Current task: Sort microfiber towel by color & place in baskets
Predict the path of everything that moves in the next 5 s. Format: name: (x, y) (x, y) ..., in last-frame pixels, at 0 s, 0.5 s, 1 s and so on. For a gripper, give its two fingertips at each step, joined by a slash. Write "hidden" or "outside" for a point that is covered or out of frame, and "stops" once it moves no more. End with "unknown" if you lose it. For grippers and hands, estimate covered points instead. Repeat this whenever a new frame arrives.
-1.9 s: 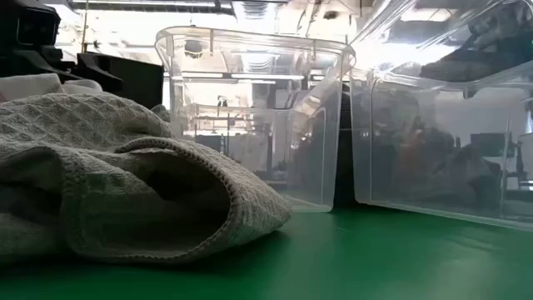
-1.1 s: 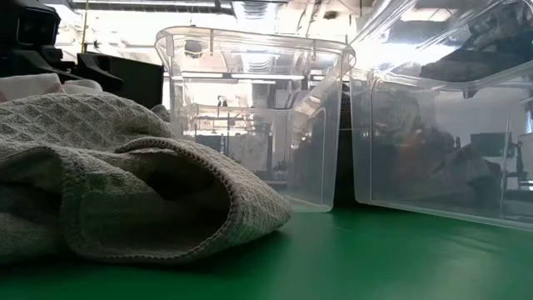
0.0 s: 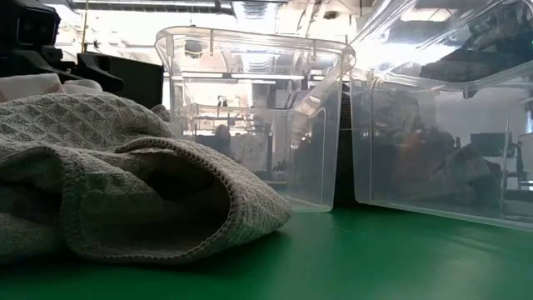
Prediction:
left gripper: (104, 88)/(122, 83) (104, 88)/(122, 83) (102, 45)/(128, 53) (108, 40)/(132, 56) (112, 38)/(137, 53) (114, 37)/(142, 46) (116, 37)/(148, 38) (147, 32)/(165, 30) (175, 26)/(184, 24) (165, 43)/(187, 25) (127, 88)/(140, 57)
right gripper: (420, 74)/(423, 67) (420, 74)/(423, 67) (418, 74)/(421, 67) (414, 74)/(402, 69) (408, 72)/(394, 65) (400, 68)/(393, 58) (393, 64)/(392, 51) (387, 66)/(375, 49) (385, 68)/(366, 49) (385, 68)/(366, 50) (395, 60)/(388, 38)

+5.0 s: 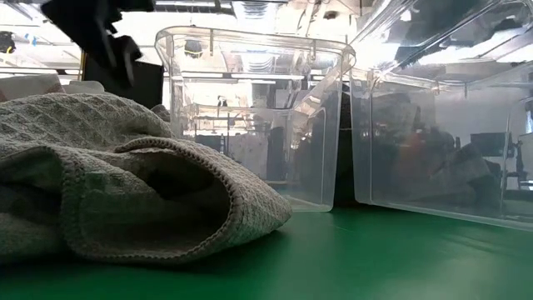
white towel: (87, 102) (89, 103) (118, 83) (147, 62) (188, 42) (227, 21) (275, 112) (248, 146) (249, 147) (246, 144) (244, 142)
left gripper: (127, 88)/(140, 57) (88, 98)/(103, 93) outside outside outside outside outside (225, 55)/(238, 48) (232, 61)/(250, 57) (191, 38)/(202, 27) (114, 46)/(93, 26)
right gripper: (395, 60)/(388, 38) (395, 52)/(386, 40) (394, 51)/(385, 41) (394, 50)/(384, 41) (393, 50)/(383, 42) (393, 52)/(383, 43) (400, 50)/(386, 40) (401, 55)/(386, 42) (394, 57)/(385, 44) (385, 63)/(382, 51) (382, 56)/(377, 47)

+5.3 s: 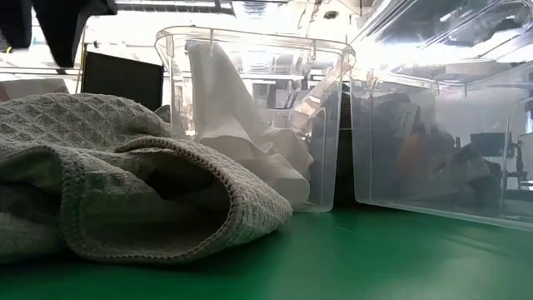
white towel with red checks: (32, 104) (37, 104) (48, 62) (100, 50) (121, 48) (143, 47) (153, 46) (159, 46) (171, 46) (194, 46) (203, 46)
left gripper: (67, 71)/(20, 48) (37, 112)/(7, 108) (63, 20)/(55, 17) outside outside outside outside outside outside outside outside
right gripper: (383, 45)/(375, 38) (388, 43)/(380, 38) (383, 48)/(375, 40) (383, 50)/(375, 40) (382, 52)/(375, 41) (382, 54)/(375, 41) (380, 56)/(374, 43) (377, 59)/(372, 45) (358, 43)/(353, 27) (319, 22)/(309, 11) (276, 8)/(260, 3)

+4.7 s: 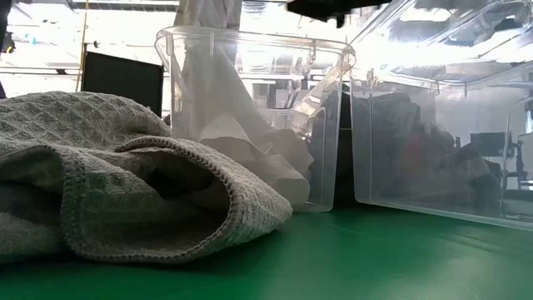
white towel with red checks: (205, 46) (202, 46) (214, 50) (227, 53) (246, 61) (264, 58) (270, 51) (278, 49) (287, 47) (296, 46) (295, 43)
right gripper: (300, 13)/(286, 7) (260, 5)/(243, 0) (243, 15)/(231, 8) (227, 25)/(219, 15) outside outside outside outside outside outside outside

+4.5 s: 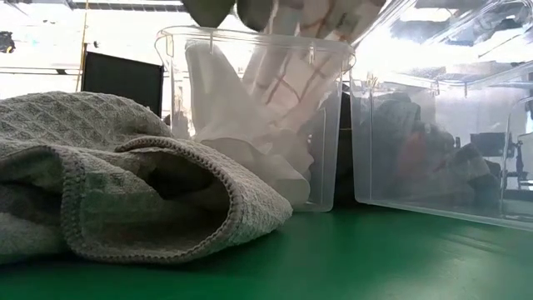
white towel: (244, 142) (244, 142) (244, 142) (244, 142) (245, 148) (247, 155) (249, 164) (252, 171) (254, 178) stops
white towel with red checks: (296, 46) (295, 43) (294, 40) (293, 37) (267, 56) (247, 74) (250, 84) (250, 86) (250, 88) (262, 103) (261, 105)
left gripper: outside outside outside outside outside outside outside outside outside (250, 28)/(205, 20) (242, 54)/(217, 50)

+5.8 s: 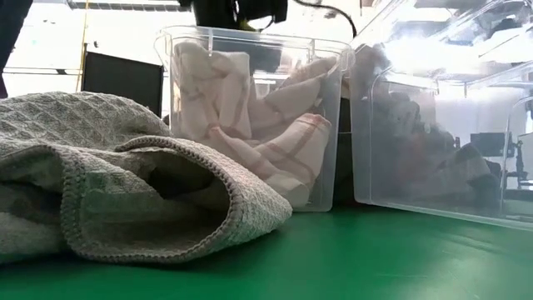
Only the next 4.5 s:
white towel: (257, 182) (257, 182) (259, 182) (271, 184) (277, 185) stops
white towel with red checks: (258, 108) (258, 108) (265, 108) (269, 111) (268, 106) (266, 101) (267, 102) (268, 104) stops
small clear plastic bin: (255, 119) (255, 119) (259, 118) (270, 118) (276, 118) stops
large clear plastic bin: (454, 117) (454, 117) (457, 117) (466, 117) stops
left gripper: (262, 88)/(237, 83) (278, 60)/(266, 50) (311, 73)/(315, 66) (307, 85)/(314, 77) (266, 56)/(273, 48) (236, 38)/(243, 31) outside outside outside (246, 88)/(229, 83)

